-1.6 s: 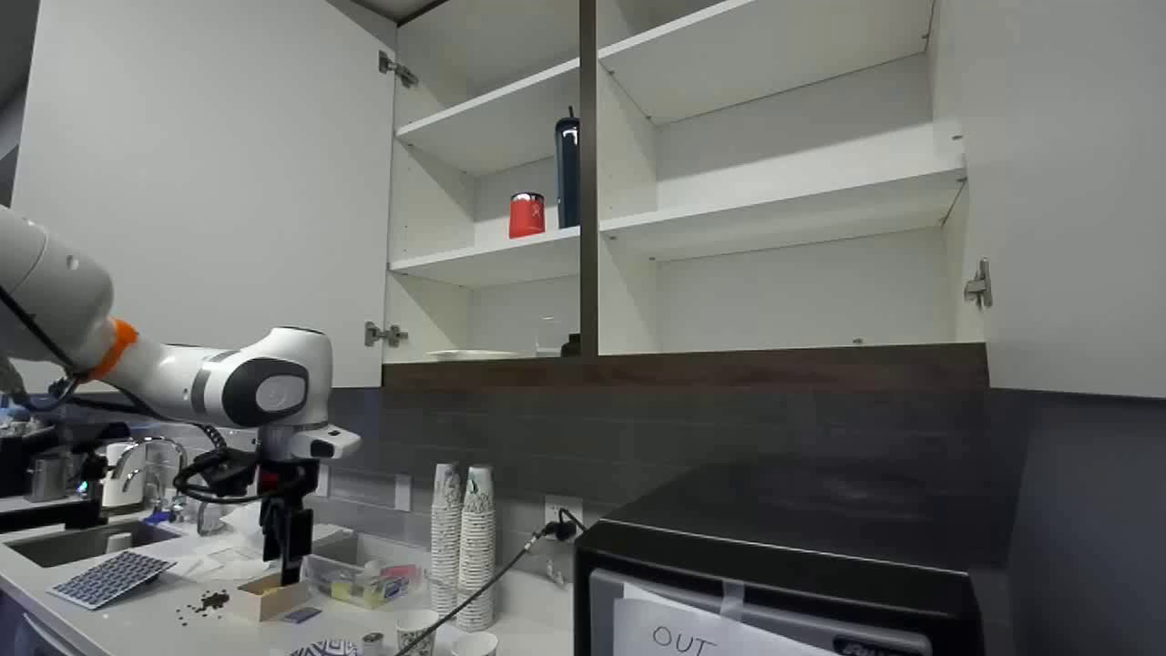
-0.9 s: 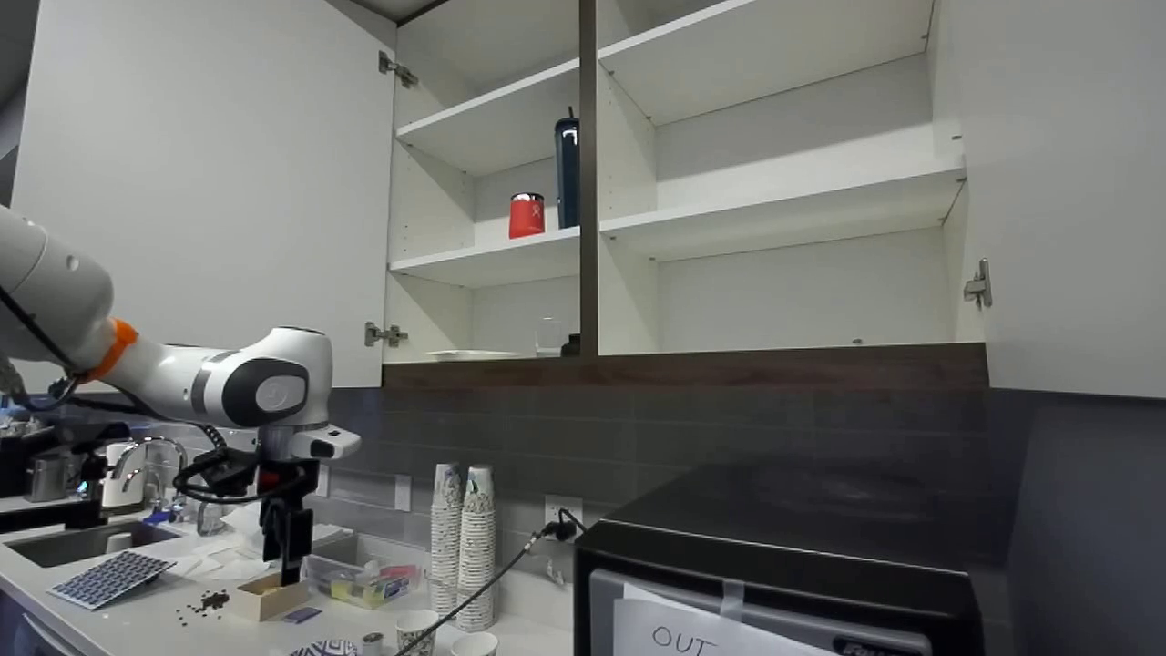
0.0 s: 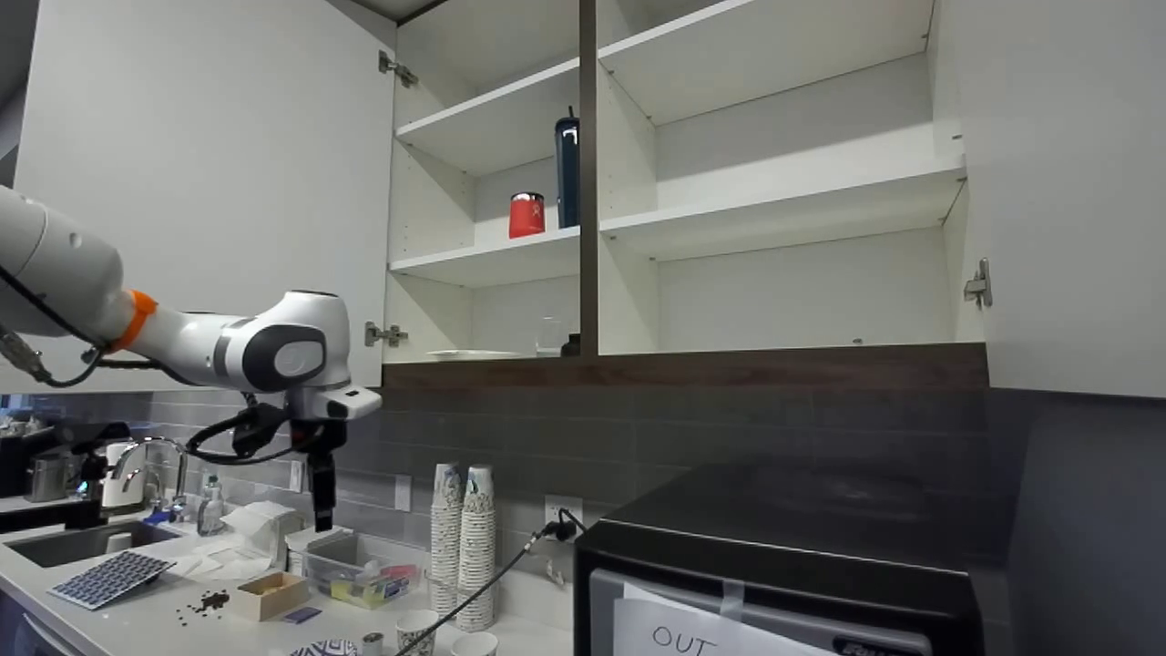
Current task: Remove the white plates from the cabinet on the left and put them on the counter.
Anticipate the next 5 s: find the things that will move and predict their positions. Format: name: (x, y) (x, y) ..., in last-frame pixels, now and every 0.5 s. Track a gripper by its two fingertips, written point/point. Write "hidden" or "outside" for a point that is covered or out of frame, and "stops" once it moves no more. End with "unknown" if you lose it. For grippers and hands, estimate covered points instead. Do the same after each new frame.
gripper: (325, 532)/(319, 508) (368, 459)/(373, 430) (372, 458)/(379, 428) (403, 405)/(409, 370) (404, 364)/(408, 328) (410, 360)/(413, 324) (428, 357)/(428, 321) (439, 359)/(437, 323) (450, 359)/(447, 323) stops

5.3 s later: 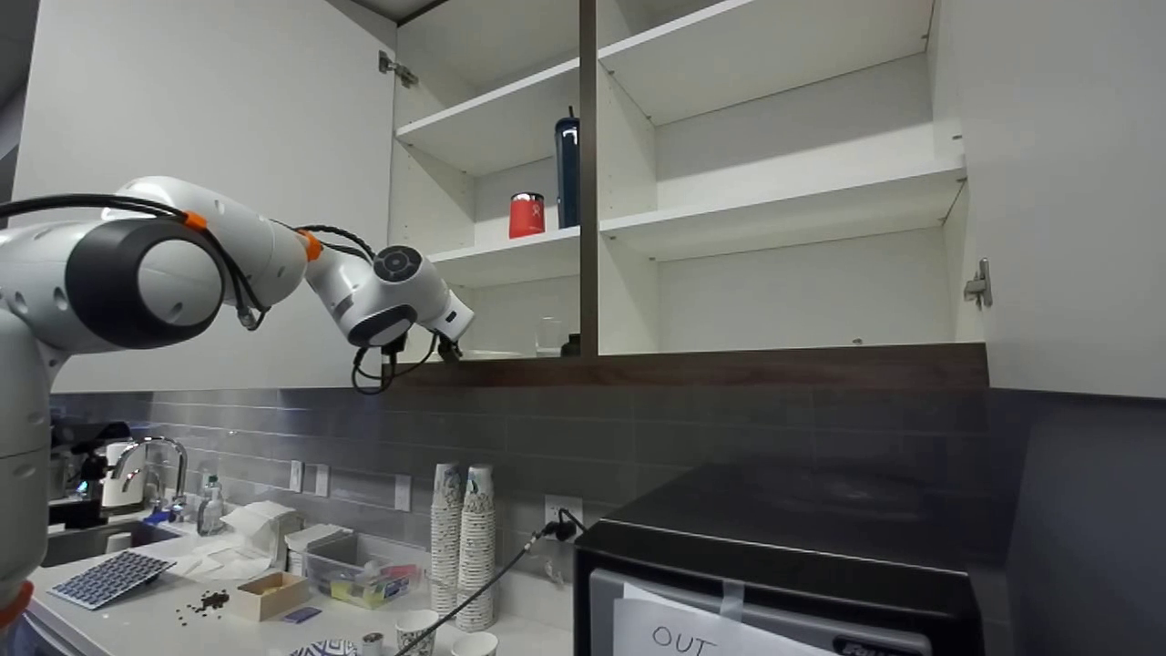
white plate: (474, 355) (474, 355) (478, 351) (484, 347) (486, 326) (480, 315) (455, 320) (422, 356) (403, 393) (399, 401) (402, 436)
gripper: (458, 355)/(454, 320) (462, 358)/(459, 323) (465, 350)/(464, 329) (475, 345)/(475, 342) (483, 330)/(483, 328) (483, 312)/(483, 310) (462, 324)/(462, 323) (434, 346)/(434, 345) (416, 391)/(416, 390) (417, 392)/(417, 391) (422, 430)/(422, 429)

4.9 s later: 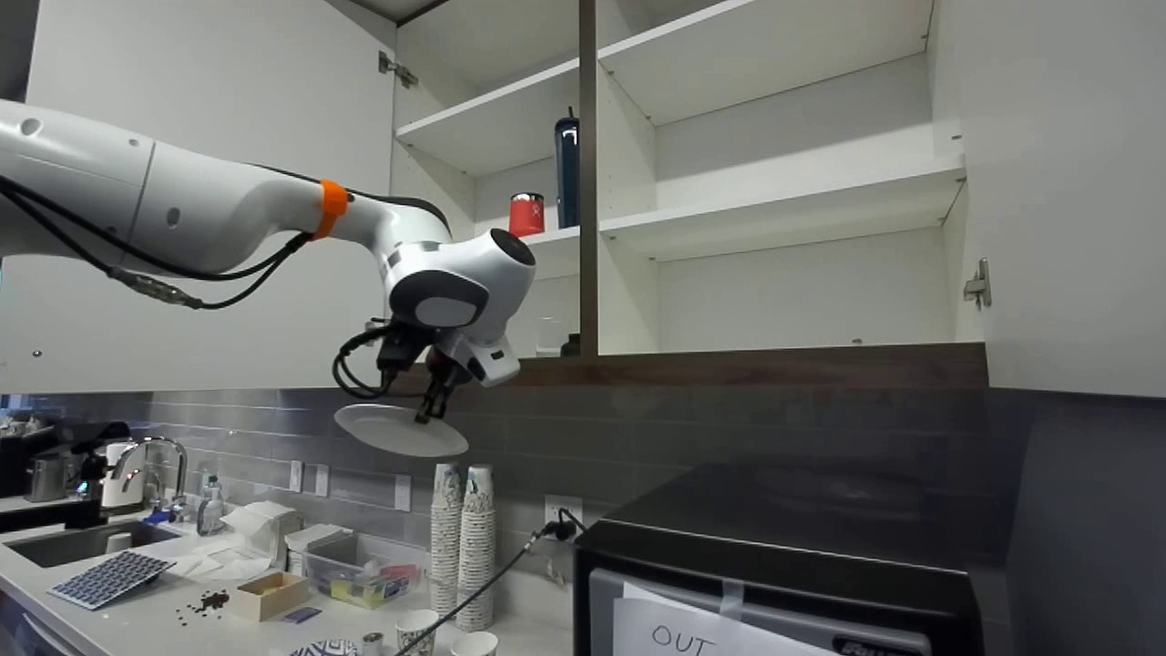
white plate: (401, 430) (409, 478) (427, 501) (445, 523) (463, 545) (467, 549) (486, 571) (499, 596) hidden hidden hidden
gripper: (421, 425)/(421, 423) (434, 473)/(434, 471) (435, 472)/(435, 470) (464, 519)/(464, 517) (493, 545)/(493, 543) (498, 547)/(498, 545) (512, 575)/(512, 573) (527, 602)/(526, 600) (531, 652)/(530, 650) outside outside

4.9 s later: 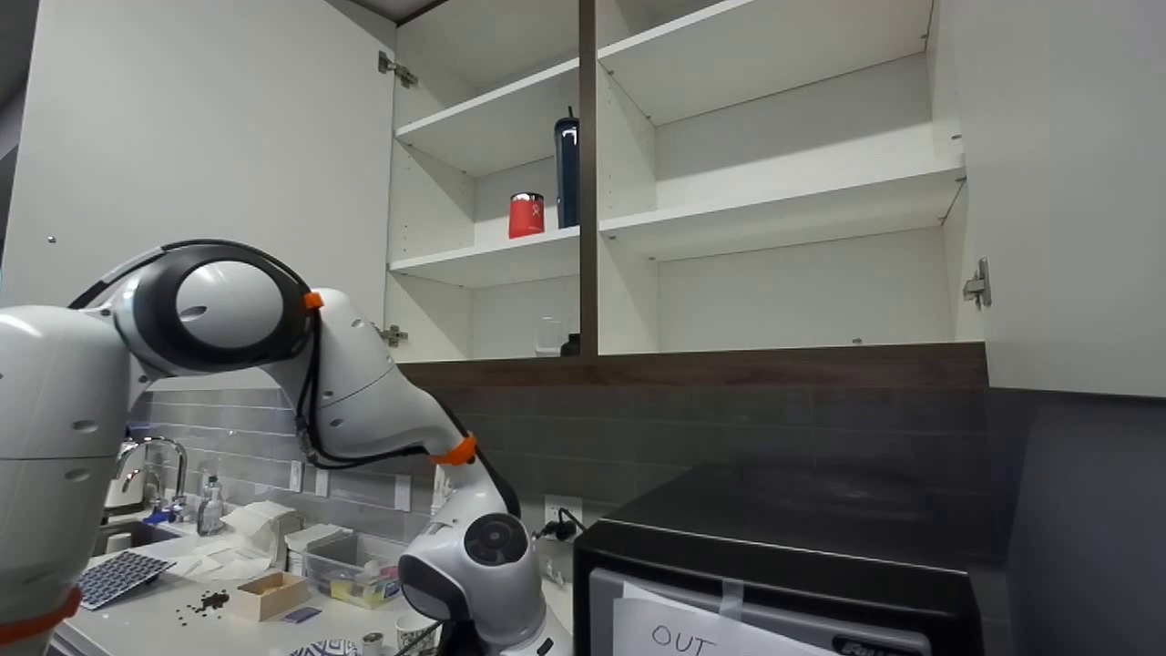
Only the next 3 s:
gripper: outside outside outside outside/(516, 653) (495, 651)/(486, 602) (481, 617)/(463, 579) (467, 608)/(443, 578)

